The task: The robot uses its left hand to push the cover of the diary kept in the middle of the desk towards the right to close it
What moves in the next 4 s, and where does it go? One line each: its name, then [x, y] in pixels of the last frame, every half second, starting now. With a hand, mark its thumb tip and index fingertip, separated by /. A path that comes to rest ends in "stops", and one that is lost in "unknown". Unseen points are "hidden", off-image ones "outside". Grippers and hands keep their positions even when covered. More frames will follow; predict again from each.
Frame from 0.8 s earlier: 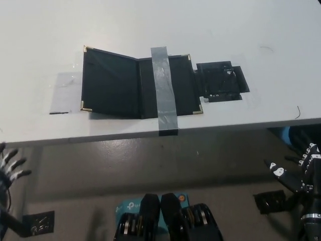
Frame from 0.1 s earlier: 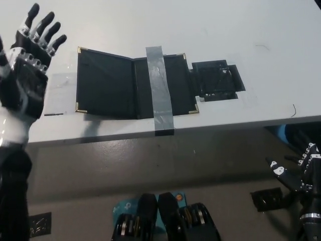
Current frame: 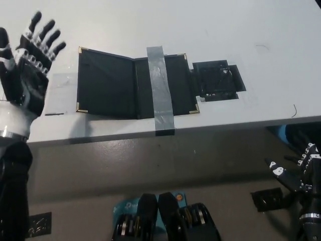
black diary with gold corners: [138, 84] [138, 84] [138, 84] [139, 84] [141, 83] [153, 81] [168, 84] stops
left robot hand: [2, 29]/[39, 13] [13, 63]/[32, 68] [12, 72]/[26, 79] [39, 77]/[58, 87] [68, 79]/[88, 91] [115, 72]/[124, 80] [187, 92]/[177, 84] [204, 107]/[190, 82] [195, 92]/[183, 59]
right robot hand: [265, 160]/[284, 157] [265, 160]/[284, 159] [264, 158]/[283, 157] [263, 156]/[282, 155] [262, 154]/[281, 153] [263, 154]/[281, 154] [262, 157]/[280, 157] [262, 159]/[278, 160] [262, 159]/[278, 161]

